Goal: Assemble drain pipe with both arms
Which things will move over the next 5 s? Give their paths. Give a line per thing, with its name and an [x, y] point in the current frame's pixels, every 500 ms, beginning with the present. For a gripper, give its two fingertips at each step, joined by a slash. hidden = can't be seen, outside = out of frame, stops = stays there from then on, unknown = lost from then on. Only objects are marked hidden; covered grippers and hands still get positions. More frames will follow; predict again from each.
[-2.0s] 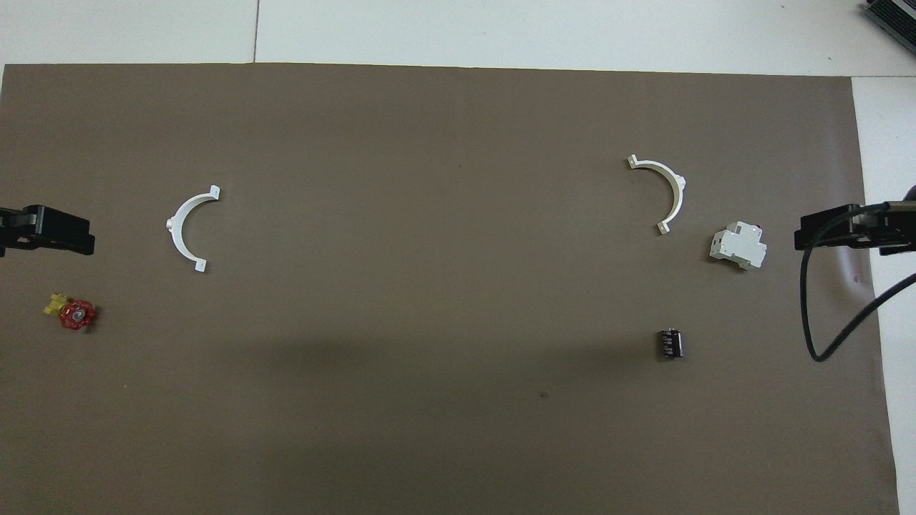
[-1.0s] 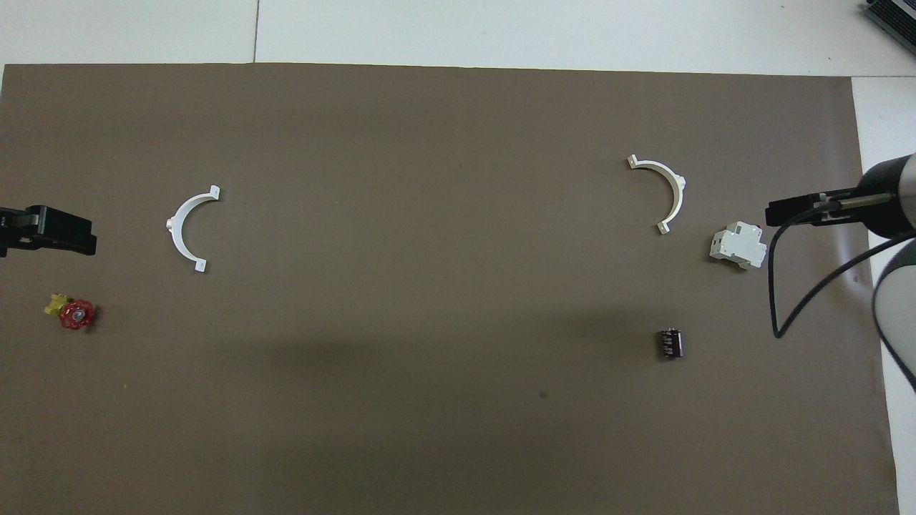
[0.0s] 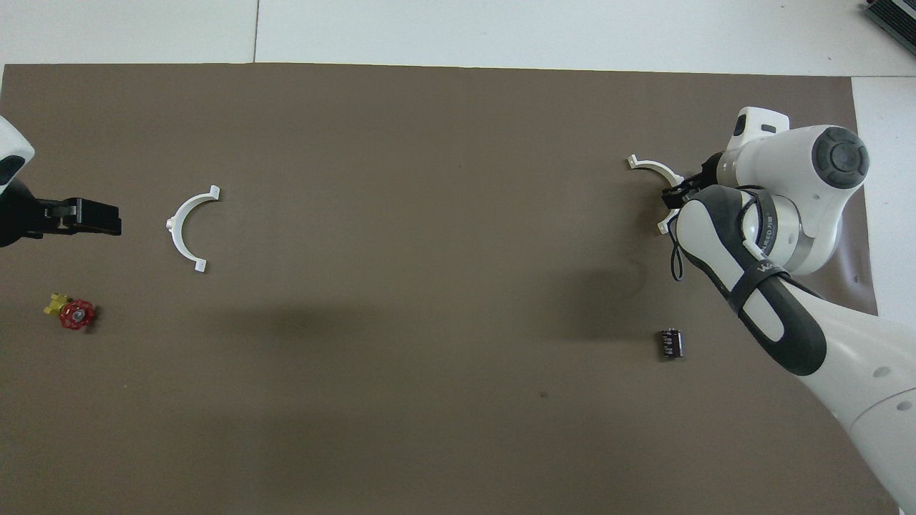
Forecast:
white half-ring pipe clamp: [192, 229] [192, 229] [192, 229] [192, 229] [192, 229] [192, 229] [192, 228] [200, 225] [235, 221] [325, 239] [376, 260]
white half-ring pipe clamp: [660, 193] [660, 193] [660, 184] [625, 186] [561, 217] [501, 249] [473, 278] stops
robot's left gripper: [119, 223]/[47, 226] [144, 210]/[83, 213] [172, 208]/[118, 211] [181, 212]/[131, 213] [187, 217]/[143, 218] [186, 219]/[153, 220] [185, 223]/[161, 223] [183, 221]/[172, 221] [232, 220]/[221, 220] [307, 237]/[296, 239] [368, 264]/[357, 266]
robot's right gripper: [702, 168]/[667, 192] [689, 169]/[662, 187] [678, 166]/[670, 172] [639, 175]/[629, 179] [558, 215]/[547, 219] [507, 248]/[497, 251] [490, 267]/[481, 270] [491, 267]/[480, 271] [510, 250]/[463, 259] [604, 215]/[545, 213] [759, 220]/[691, 211]

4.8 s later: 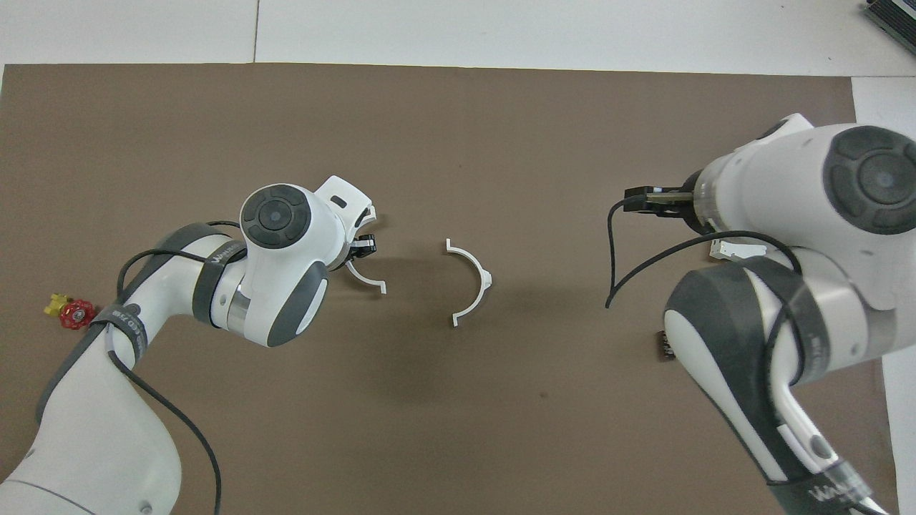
white half-ring pipe clamp: [364, 252] [394, 271] [420, 286] [421, 287] [420, 286] [417, 284] [418, 282] [420, 280] [421, 280] [427, 284] [430, 285]
robot's left gripper: [346, 252]/[335, 254] [391, 280]/[380, 282] [404, 288]/[393, 290] [404, 288]/[394, 290] [404, 287]/[393, 289] [400, 285]/[390, 287] [402, 282]/[392, 284] [404, 281]/[393, 282] [405, 282]/[395, 284] [413, 286]/[402, 287] [414, 287]/[404, 289]
robot's right gripper: [703, 209]/[638, 204] [841, 235]/[767, 224] [895, 257]/[813, 244] [895, 252]/[815, 245] [909, 252]/[829, 243] [898, 251]/[819, 242] stops

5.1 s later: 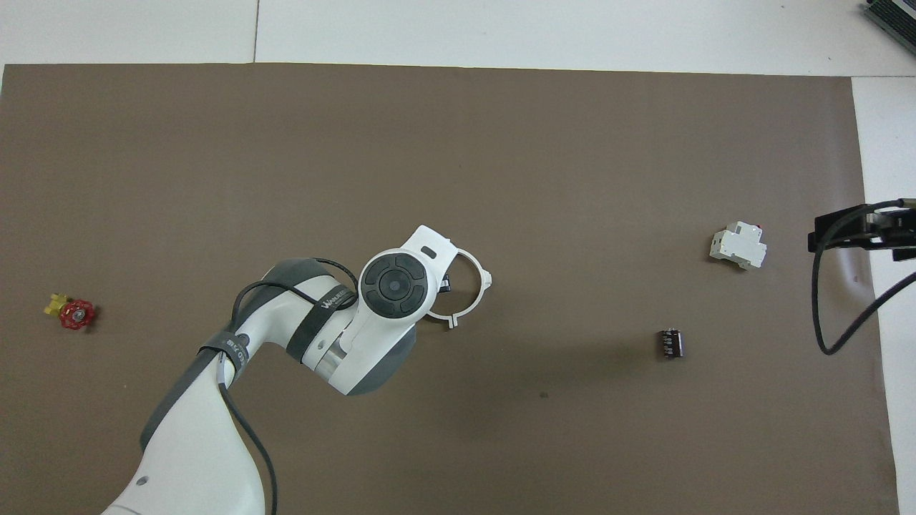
robot's left gripper: [414, 286]/[404, 288] [416, 285]/[406, 287] [417, 286]/[406, 287] [419, 288]/[408, 289] [420, 288]/[410, 290] [423, 283]/[412, 284] [423, 283]/[412, 285] [435, 282]/[401, 287] [440, 270]/[400, 276] [382, 246]/[328, 251] [255, 230]/[194, 229]

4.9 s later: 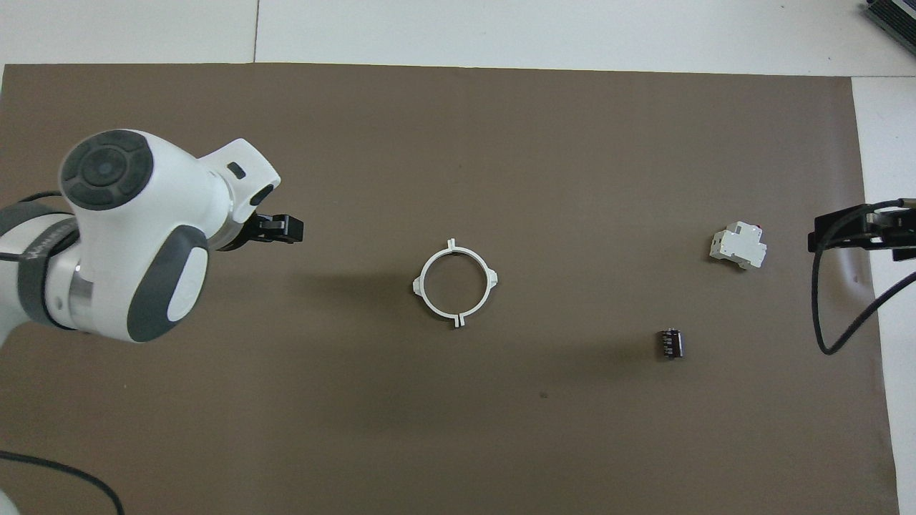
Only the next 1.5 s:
robot's left gripper: [290, 233]/[231, 232] [171, 225]/[107, 222] [59, 215]/outside [29, 238]/outside

